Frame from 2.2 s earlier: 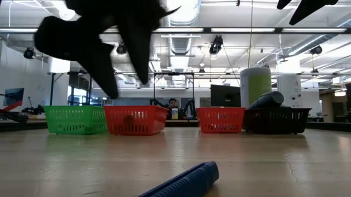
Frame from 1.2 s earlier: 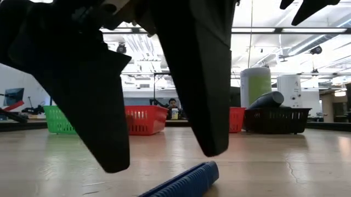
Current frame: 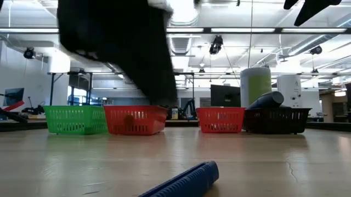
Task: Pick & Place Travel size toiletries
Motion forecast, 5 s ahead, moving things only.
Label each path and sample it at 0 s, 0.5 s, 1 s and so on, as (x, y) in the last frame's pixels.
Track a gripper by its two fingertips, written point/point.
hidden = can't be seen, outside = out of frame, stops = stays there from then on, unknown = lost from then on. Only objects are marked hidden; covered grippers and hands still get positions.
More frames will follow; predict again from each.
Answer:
blue disposable razor: (173, 187) (173, 187) (145, 185) (118, 183) (93, 181) (78, 177) (63, 172) (57, 171) (57, 171) (58, 171) (63, 165)
robot's left gripper: (157, 101)/outside (185, 114)/(239, 85) (137, 181)/(211, 175) (85, 168)/(115, 181) (96, 97)/(105, 93) (46, 113)/(64, 91) (61, 98)/(78, 64) (112, 89)/(8, 92) (110, 131)/outside (101, 181)/(26, 196) (66, 189)/(51, 192)
robot's right gripper: (286, 12)/(295, 28) (286, 13)/(295, 28) (283, 13)/(292, 27) (282, 13)/(291, 27) (280, 14)/(291, 28) (281, 17)/(291, 30) (285, 22)/(295, 34) (287, 16)/(296, 30) stops

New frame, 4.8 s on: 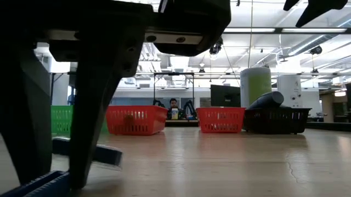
blue disposable razor: (60, 172) (67, 154) (136, 152) (205, 150) (260, 149) (260, 149) (239, 138) (212, 125) (164, 83) (112, 71) hidden
robot's left gripper: (75, 187)/(42, 193) (78, 139)/(68, 141) (93, 52)/(91, 51) (191, 77)/(211, 58) (230, 121)/(279, 105) (232, 136)/(286, 128) (223, 153)/(264, 152) (236, 148)/(242, 148) (157, 73)/(160, 73) (104, 69)/(106, 69) (88, 102)/(90, 102)

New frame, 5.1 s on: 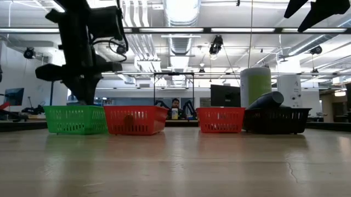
robot's left gripper: (87, 108)/(89, 107) (95, 97)/(109, 93) (147, 16)/outside outside (140, 25)/(135, 12) outside outside outside outside outside outside
robot's right gripper: (285, 20)/(298, 33) (287, 17)/(298, 31) outside/(294, 7) outside (218, 17)/(224, 34) (227, 4)/(234, 12) outside outside outside outside outside

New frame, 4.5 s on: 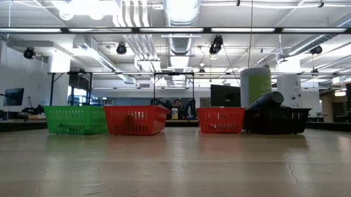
robot's right gripper: outside outside (314, 11)/outside (300, 17)/(318, 20) (300, 38)/(319, 43) (284, 21)/(288, 29) (274, 50)/(280, 57) (271, 44)/(278, 53) (271, 46)/(276, 59) (270, 49)/(276, 62) (280, 59)/(291, 69)

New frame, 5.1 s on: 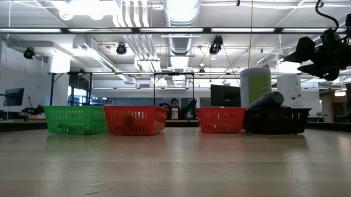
robot's left gripper: outside outside outside outside outside (14, 31)/(34, 35) (33, 69)/(49, 70) (44, 76)/(58, 76) stops
robot's right gripper: (283, 60)/(296, 69) (284, 61)/(298, 70) (284, 61)/(297, 70) (283, 61)/(297, 70) (283, 61)/(296, 70) (283, 61)/(296, 70) (283, 61)/(296, 70) (283, 61)/(296, 70) (283, 61)/(296, 70) (283, 61)/(296, 70) (286, 41)/(300, 45)

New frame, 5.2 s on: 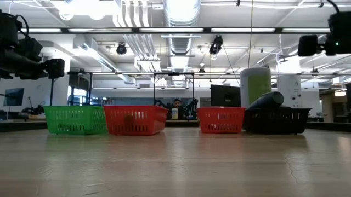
robot's right gripper: (297, 44)/(317, 42) (302, 72)/(324, 68) (304, 77)/(326, 74) (303, 71)/(325, 68) (297, 64)/(317, 62) (297, 74)/(317, 72) stops

